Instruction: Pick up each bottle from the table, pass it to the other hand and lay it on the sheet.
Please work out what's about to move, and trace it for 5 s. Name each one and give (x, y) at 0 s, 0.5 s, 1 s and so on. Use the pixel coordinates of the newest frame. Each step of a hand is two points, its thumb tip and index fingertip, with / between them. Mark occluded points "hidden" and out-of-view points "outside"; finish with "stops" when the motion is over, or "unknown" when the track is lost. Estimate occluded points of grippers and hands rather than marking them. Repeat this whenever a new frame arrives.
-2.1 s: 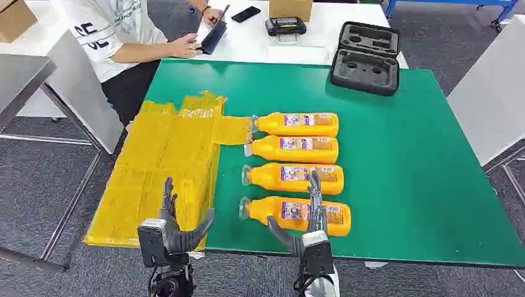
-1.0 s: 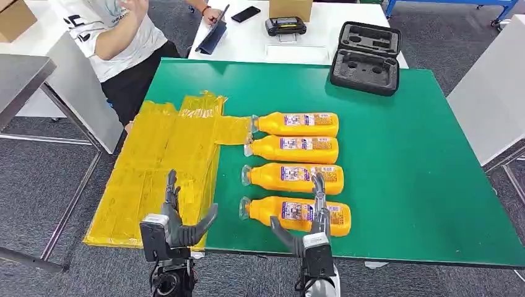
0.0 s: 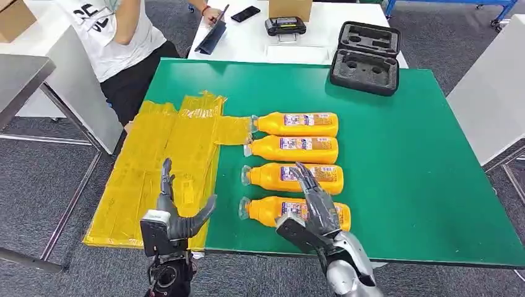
left robot hand: (214, 196)/(167, 159) (209, 194)/(162, 157) (208, 193)/(160, 157) (204, 193)/(156, 159) (197, 196)/(147, 163) (195, 196)/(146, 165) (194, 198)/(145, 168) (194, 200)/(146, 170) stops
right robot hand: (279, 219)/(291, 167) (287, 221)/(285, 171) (292, 226)/(287, 175) (294, 229)/(289, 178) (301, 236)/(294, 187) (302, 240)/(295, 191) (306, 243)/(301, 197) (312, 246)/(308, 199) (315, 244)/(313, 194) (313, 237)/(316, 190) (310, 235)/(316, 190)

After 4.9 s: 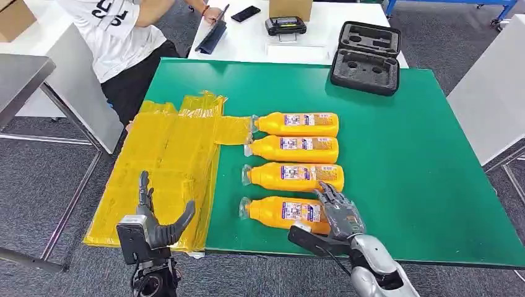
orange bottle: (297, 215) (296, 209) (294, 202) (283, 201) (272, 201) (274, 179) (281, 166) (258, 176) (236, 192) (227, 200) (222, 201)
left robot hand: (191, 201)/(144, 172) (191, 201)/(143, 172) (190, 202)/(142, 173) (190, 202)/(143, 173) (191, 202)/(143, 173) (185, 199)/(138, 174) (191, 204)/(162, 167) (225, 213)/(210, 168) (232, 211)/(212, 174) (229, 207)/(206, 172) (225, 200)/(202, 170)
right robot hand: (311, 235)/(316, 191) (308, 232)/(314, 187) (306, 230)/(310, 189) (298, 228)/(299, 189) (290, 227)/(288, 188) (285, 208)/(292, 168) (290, 200)/(304, 161) (269, 209)/(280, 170) (251, 225)/(258, 184) (244, 235)/(249, 194) (239, 235)/(243, 194)
human hand on the left: outside outside outside outside (197, 4)/(207, 7) (188, 38)/(194, 41) (183, 55)/(186, 60) (182, 57)/(185, 62) (186, 55)/(189, 60) stops

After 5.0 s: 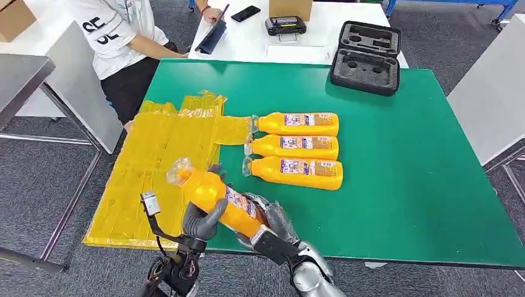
orange bottle: (222, 201) (225, 202) (225, 204) (181, 169) (166, 168) (159, 174) (160, 179) (167, 183) (167, 182) (161, 178) (160, 178)
left robot hand: (225, 200)/(202, 170) (231, 199)/(205, 173) (231, 201)/(205, 174) (192, 167)/(160, 143) (176, 171)/(157, 144) (165, 185)/(165, 152) (166, 194)/(177, 162) (176, 201)/(193, 171) (177, 202)/(198, 174) (170, 197)/(190, 170) (168, 197)/(191, 167)
right robot hand: (239, 235)/(243, 194) (237, 236)/(244, 195) (233, 242)/(241, 188) (258, 224)/(245, 173) (283, 217)/(271, 168) (308, 213)/(302, 165) (308, 211)/(309, 165) (290, 209)/(299, 167) (279, 206)/(293, 168) stops

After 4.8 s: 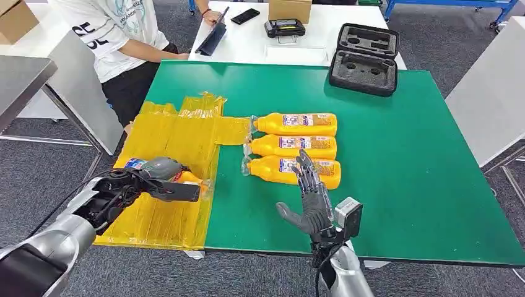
orange bottle: (160, 178) (160, 178) (159, 178) (156, 180) (155, 181) (154, 182) (153, 183) (151, 184) (149, 186) stops
left robot hand: (168, 196)/(189, 169) (168, 197)/(193, 164) (167, 199)/(195, 161) (162, 203)/(190, 163) (163, 205)/(191, 165) (164, 207)/(192, 167) (165, 207)/(190, 170) (163, 206)/(187, 172) (178, 198)/(193, 161) (205, 186)/(204, 140) (224, 178)/(203, 127)
human hand on the left: (188, 54)/(190, 59) (188, 54)/(190, 59) (188, 54)/(190, 59) outside outside outside outside outside outside outside (146, 48)/(149, 54)

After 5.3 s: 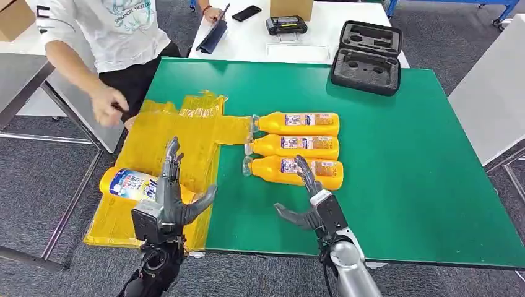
orange bottle: (148, 189) (148, 189) (165, 118) (168, 109) (171, 99) (173, 92) stops
orange bottle: (294, 171) (294, 171) (294, 171) (296, 172) (297, 173) (299, 174) (304, 174) stops
left robot hand: (215, 186)/(176, 138) (205, 184)/(158, 142) (208, 185)/(162, 144) (208, 187)/(163, 146) (209, 190)/(165, 149) (210, 192)/(167, 151) (212, 191)/(170, 150) (212, 190)/(172, 150) stops
right robot hand: (276, 205)/(298, 160) (296, 187)/(310, 142) (301, 188)/(309, 144) (303, 193)/(307, 149) (305, 198)/(305, 154) (308, 203)/(305, 158) (319, 205)/(317, 160) (333, 206)/(334, 164) (332, 200)/(329, 161) (330, 196)/(322, 159) (325, 199)/(312, 160)
human hand on the left: (127, 108)/(119, 121) (127, 167)/(111, 190) (139, 104)/(134, 121) (137, 109)/(128, 124) (135, 114)/(123, 127) (133, 118)/(119, 130) stops

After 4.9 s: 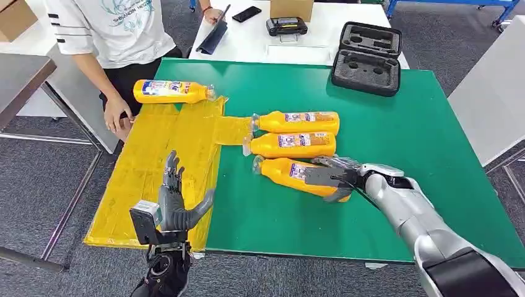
orange bottle: (304, 176) (304, 178) (287, 173) (275, 168) (277, 168) (253, 184) (225, 206) (218, 208) (221, 207) (220, 203) (217, 204)
left robot hand: (212, 190)/(174, 151) (213, 192)/(176, 153) (208, 194)/(169, 154) (202, 196)/(163, 156) (201, 199)/(165, 156) (216, 203)/(186, 157) (225, 208)/(192, 166) (225, 205)/(192, 166) (229, 210)/(200, 170) (230, 218)/(205, 177) (222, 217)/(202, 177)
right robot hand: (326, 199)/(312, 160) (323, 197)/(315, 162) (307, 197)/(303, 161) (293, 198)/(295, 159) (285, 204)/(297, 162) (261, 222)/(271, 178) (238, 239)/(244, 197) (231, 242)/(237, 201) (231, 242)/(239, 201) (228, 239)/(240, 198) (228, 238)/(237, 197)

